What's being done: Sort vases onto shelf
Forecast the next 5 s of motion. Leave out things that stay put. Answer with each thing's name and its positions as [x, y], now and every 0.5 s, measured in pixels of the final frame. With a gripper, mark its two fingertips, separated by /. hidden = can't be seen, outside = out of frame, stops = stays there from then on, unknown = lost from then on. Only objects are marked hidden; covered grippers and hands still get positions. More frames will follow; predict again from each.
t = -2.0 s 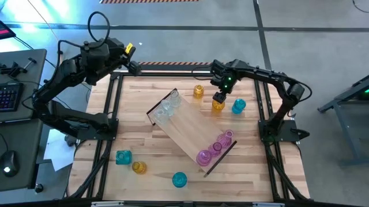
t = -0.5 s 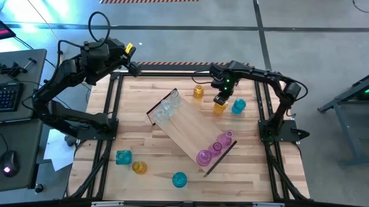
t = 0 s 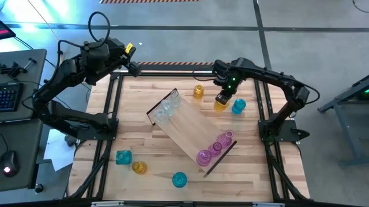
wide amber glass vase: [221, 105] [204, 90] [200, 97] [196, 104] [192, 110] [190, 114] [191, 115] [191, 118] stops
robot's left gripper: [136, 48]/[136, 48] [136, 48]/[136, 48] [148, 58]/[148, 58] [162, 79]/[162, 79] [173, 112]/[173, 112] [181, 121]/[181, 121] [186, 118]/[186, 118] [186, 117]/[186, 117] [186, 119]/[186, 119] stops
robot's right gripper: [224, 99]/[225, 99] [212, 85]/[212, 84] [199, 96]/[199, 95] [197, 103]/[197, 102] [196, 103]/[197, 102] [194, 110]/[194, 108] [194, 110]/[194, 109] [195, 114]/[195, 113] stops

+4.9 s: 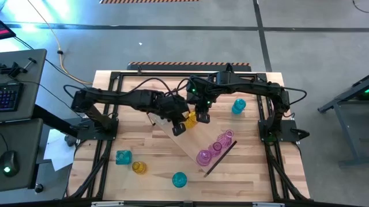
wide amber glass vase: [191, 118] [192, 118] [190, 118] [189, 118] [188, 118] [186, 117] [185, 115] [184, 114] [184, 112] [183, 109] [183, 108]
robot's left gripper: [186, 119]/[186, 119] [187, 121]/[187, 121] [188, 124]/[188, 124] [185, 125]/[185, 125] [183, 124]/[183, 124] [182, 123]/[182, 123] [182, 121]/[182, 121] [182, 121]/[182, 121] [181, 121]/[181, 121] [182, 121]/[182, 121] [179, 115]/[179, 115]
robot's right gripper: [194, 115]/[194, 113] [195, 115]/[195, 114] [191, 116]/[191, 114] [189, 117]/[189, 115] [188, 118]/[188, 116] [185, 114]/[185, 112] [184, 110]/[184, 108] [182, 106]/[182, 104] [183, 103]/[183, 101] [182, 101]/[183, 99] [187, 95]/[187, 91]

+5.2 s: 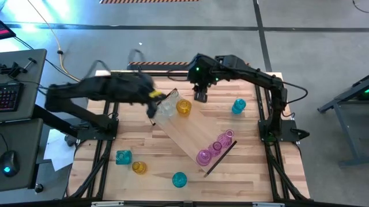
slim amber glass vase: hidden hidden hidden [198, 91] [198, 91] [198, 91] [198, 93] [197, 95] [201, 95] [207, 93] [212, 99]
robot's left gripper: [168, 97]/[168, 97] [144, 81]/[144, 81] [139, 81]/[139, 81] stops
robot's right gripper: [193, 89]/[194, 84] [196, 76]/[198, 71] [195, 84]/[197, 81] [201, 87]/[204, 84] [197, 87]/[200, 84] [199, 87]/[201, 84] [198, 90]/[200, 87] [200, 89]/[200, 89] [205, 93]/[205, 93] [211, 89]/[211, 89] [218, 89]/[218, 89]

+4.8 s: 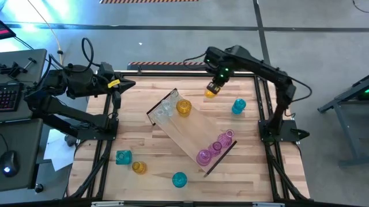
slim amber glass vase: [212, 91] [212, 109] [191, 115] [181, 122] [179, 125] [179, 129] [178, 130] [178, 126] [178, 129] [180, 130] [184, 134]
robot's left gripper: [136, 83]/[136, 83] [142, 85]/[142, 85] [147, 86]/[147, 86] [161, 106]/[161, 106] [166, 132]/[166, 132] [170, 137]/[170, 137] [169, 134]/[169, 134] [170, 131]/[170, 131] [171, 132]/[171, 132] [179, 136]/[179, 136] [178, 138]/[178, 138]
robot's right gripper: [216, 85]/[216, 85] [218, 102]/[218, 102] [197, 109]/[197, 109] [185, 115]/[185, 115] [182, 117]/[182, 117] [183, 123]/[183, 123] [182, 124]/[182, 123] [182, 119]/[182, 119] [183, 122]/[183, 122] [184, 124]/[184, 124] [188, 128]/[188, 128]

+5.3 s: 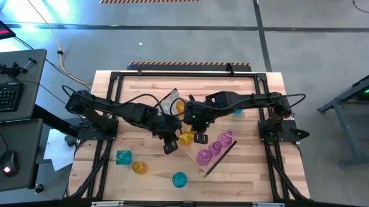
slim amber glass vase: [187, 136] [191, 131] [198, 132] [197, 132] [194, 132] [191, 133] [189, 133] stops
robot's left gripper: [178, 139]/[178, 139] [178, 138]/[178, 138] [178, 138]/[178, 138] [180, 139]/[180, 139] [180, 139]/[180, 139] [180, 139]/[180, 139] [180, 139]/[180, 139] [181, 139]/[181, 139] [180, 139]/[180, 139] [179, 141]/[179, 141] [173, 130]/[173, 130]
robot's right gripper: [192, 130]/[192, 130] [194, 125]/[194, 125] [200, 125]/[200, 125] [199, 127]/[199, 127] [194, 128]/[194, 127] [192, 131]/[190, 127] [185, 128]/[183, 123] [186, 122]/[184, 118] [197, 136]/[197, 136] [195, 139]/[195, 139] [194, 135]/[194, 135]

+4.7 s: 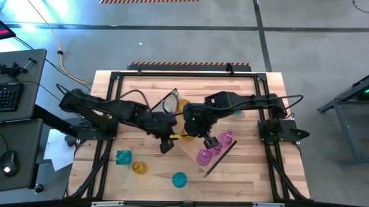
slim amber glass vase: [187, 133] [187, 133] [186, 131] [184, 128] [182, 125] [180, 122] [176, 120] [174, 118] stops
robot's left gripper: [178, 138]/[178, 138] [170, 127]/[170, 127] [169, 128]/[169, 128] [169, 129]/[169, 129] [169, 129]/[169, 129] [169, 128]/[169, 128] [169, 128]/[169, 128] [169, 129]/[169, 129] [164, 138]/[164, 138] [168, 132]/[168, 132] [167, 128]/[167, 128]
robot's right gripper: [194, 138]/[194, 138] [194, 136]/[194, 136] [190, 133]/[190, 133] [186, 133]/[186, 133] [192, 130]/[192, 130] [184, 130]/[184, 130] [180, 126]/[180, 126] [180, 123]/[180, 123] [190, 128]/[190, 128] [197, 103]/[197, 103] [215, 95]/[215, 95]

